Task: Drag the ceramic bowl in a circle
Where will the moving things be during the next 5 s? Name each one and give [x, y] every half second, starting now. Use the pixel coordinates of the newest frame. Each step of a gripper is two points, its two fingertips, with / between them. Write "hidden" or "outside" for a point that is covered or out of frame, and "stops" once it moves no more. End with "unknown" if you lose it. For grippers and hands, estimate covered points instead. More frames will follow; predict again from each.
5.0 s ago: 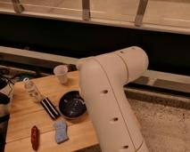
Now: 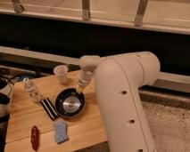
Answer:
dark ceramic bowl: [70, 103] [71, 102] [72, 101] [73, 100] [74, 99] [75, 97] [76, 96] [77, 95] [78, 94] [79, 93] [80, 92]
robot's right gripper: [78, 93]/[79, 92] [77, 93]/[77, 92] [73, 92]/[74, 91] [74, 89]/[75, 89] [81, 84]/[82, 83] [84, 87]/[90, 82] [76, 88]/[89, 77] [78, 88]/[91, 77] [80, 89]/[90, 80] [80, 91]/[92, 82] [83, 90]/[88, 86]

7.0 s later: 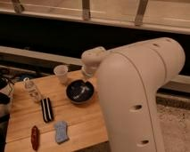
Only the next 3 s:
dark ceramic bowl: [80, 92] [80, 92] [80, 92] [80, 92] [80, 92] [80, 94] [81, 101]
robot's right gripper: [80, 84]/[88, 77] [87, 81]/[100, 72] [86, 83]/[100, 75] [86, 89]/[98, 83] [88, 91]/[96, 86] [92, 90]/[93, 89] [89, 92]/[91, 90]

